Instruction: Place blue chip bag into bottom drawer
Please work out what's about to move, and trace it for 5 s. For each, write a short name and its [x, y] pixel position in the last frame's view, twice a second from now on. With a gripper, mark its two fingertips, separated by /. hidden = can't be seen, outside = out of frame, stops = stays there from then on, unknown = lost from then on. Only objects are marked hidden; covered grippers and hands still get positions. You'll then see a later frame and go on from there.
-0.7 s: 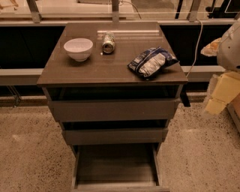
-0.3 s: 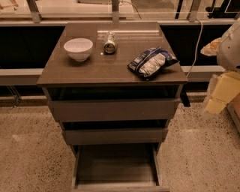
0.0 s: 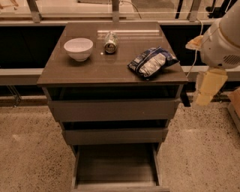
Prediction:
blue chip bag: [152, 63] [152, 63] [152, 63] [149, 63] [156, 68] [167, 73] [179, 79] [173, 86] [168, 92] [146, 116] [131, 132]
robot gripper: [186, 46]/[198, 107] [160, 35]/[178, 86] [143, 38]/[160, 74] [142, 53]/[152, 71] [151, 61]/[157, 72] [164, 65]/[169, 76] [177, 69]/[180, 79] [172, 76]/[175, 86] [168, 83]/[170, 93] [149, 109]/[149, 119] [134, 126]/[132, 135]

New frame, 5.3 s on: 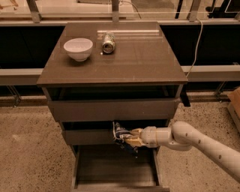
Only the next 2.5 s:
blue chip bag: [124, 138] [125, 146] [124, 157] [125, 167] [127, 171] [129, 171]
robot gripper: [128, 133]/[125, 141] [129, 140]/[126, 147] [127, 150]/[125, 157] [127, 160]/[125, 167] [129, 162]/[126, 169] [130, 162]/[127, 169]

